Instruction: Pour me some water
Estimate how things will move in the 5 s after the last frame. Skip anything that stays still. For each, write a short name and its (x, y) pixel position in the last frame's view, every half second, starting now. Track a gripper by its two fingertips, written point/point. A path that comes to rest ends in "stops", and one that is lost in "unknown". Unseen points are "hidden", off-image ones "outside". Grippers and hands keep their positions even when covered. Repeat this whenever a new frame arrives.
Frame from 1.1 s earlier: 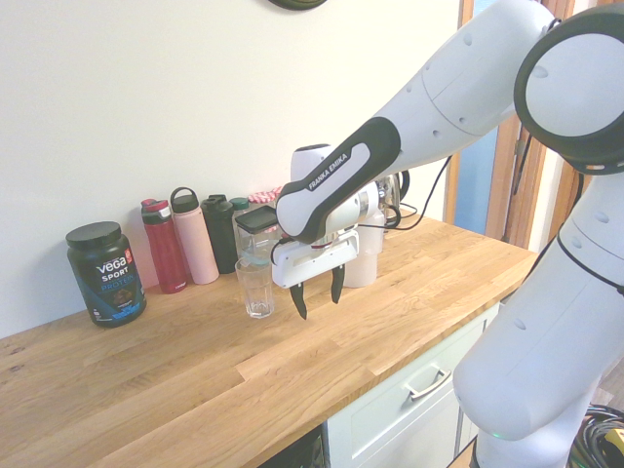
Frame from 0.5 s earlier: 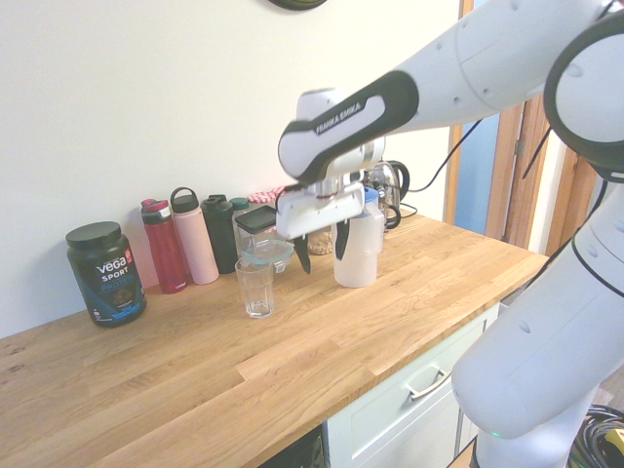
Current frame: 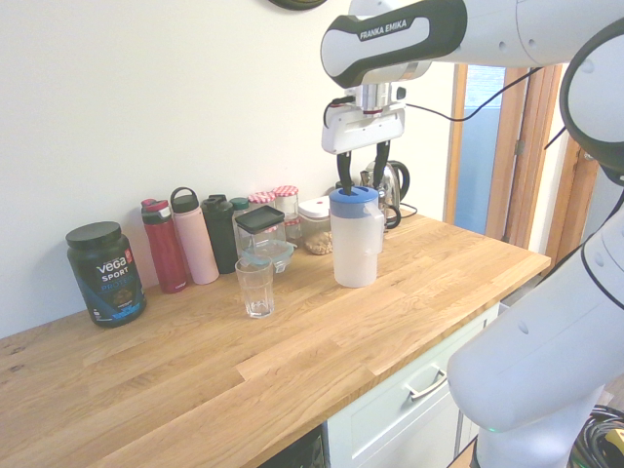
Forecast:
translucent pitcher with blue lid: (356, 238) (356, 238) (356, 238) (356, 238) (356, 238) (360, 227) (359, 209) (326, 199) (312, 209) (311, 221) (308, 229)
robot gripper: (348, 195)/(375, 189) (357, 213)/(385, 203) (359, 233)/(385, 222) (364, 236)/(385, 226) (371, 235)/(382, 227) (376, 222)/(383, 217) (379, 200)/(384, 197) (352, 185)/(355, 181) (336, 190)/(338, 186) (325, 198)/(326, 194) (319, 207)/(321, 204)

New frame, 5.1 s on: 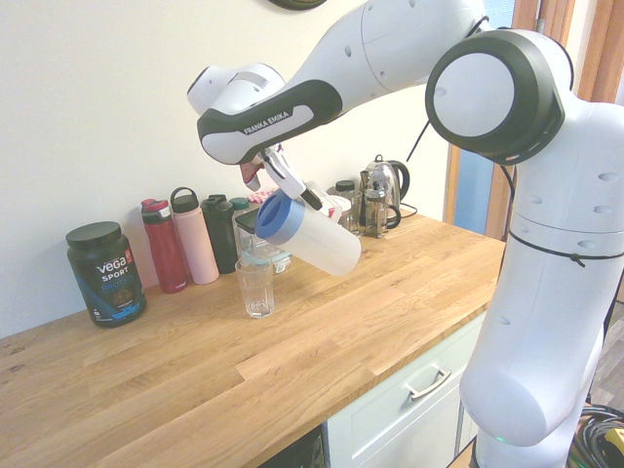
translucent pitcher with blue lid: (308, 230) (307, 226) (307, 230) (311, 235) (311, 226) (328, 219) (344, 215) (356, 224) (363, 230) (357, 234) (355, 237)
robot gripper: (319, 209)/(321, 205) (318, 204)/(320, 200) (319, 208)/(321, 204) (324, 212)/(326, 208) (327, 204)/(329, 200) (348, 201)/(351, 198) (368, 201)/(371, 197) (375, 215)/(381, 211) (380, 222)/(387, 218) (372, 227)/(379, 223) (372, 231)/(379, 227)

